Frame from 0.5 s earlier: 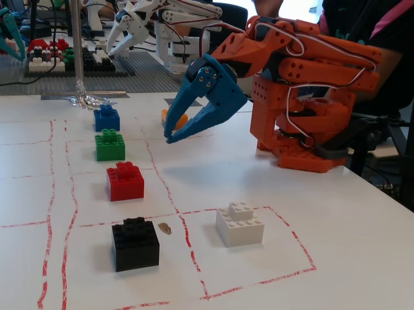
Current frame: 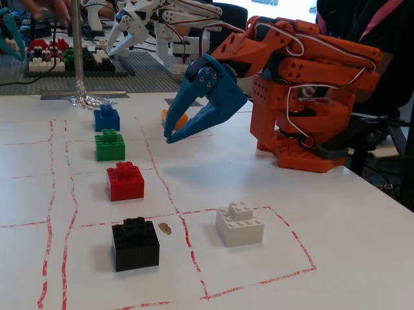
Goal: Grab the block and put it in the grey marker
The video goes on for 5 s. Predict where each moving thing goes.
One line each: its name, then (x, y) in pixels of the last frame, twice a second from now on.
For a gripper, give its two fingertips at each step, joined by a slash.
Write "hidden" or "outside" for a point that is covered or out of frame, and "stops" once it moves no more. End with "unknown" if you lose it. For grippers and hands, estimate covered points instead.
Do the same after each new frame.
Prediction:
orange toy block: (175, 118) (175, 118) (175, 118) (175, 118) (175, 118) (175, 118) (175, 118) (175, 118) (174, 118) (171, 112) (174, 89)
blue robot gripper: (167, 136)/(168, 142) (169, 128)/(171, 134) (171, 120)/(174, 125) (172, 111)/(176, 116) (172, 97)/(177, 102) (166, 82)/(183, 95) (163, 90)/(185, 108) (167, 104)/(183, 121) (168, 113)/(182, 128) (161, 110)/(180, 121) (161, 95)/(186, 96)

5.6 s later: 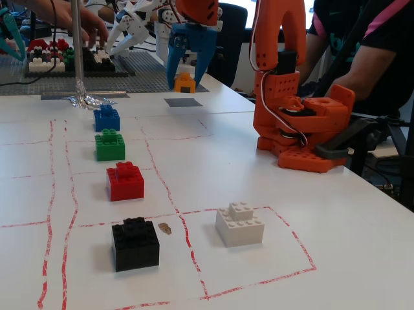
orange toy block: (184, 83) (184, 89) (183, 96) stops
blue robot gripper: (171, 89)/(195, 88) (170, 94)/(194, 94) (169, 99)/(194, 99) (174, 86)/(197, 87) (180, 74)/(199, 75) (175, 96)/(178, 101) (164, 124)/(165, 130) (162, 133)/(163, 139) (163, 134)/(164, 140) stops

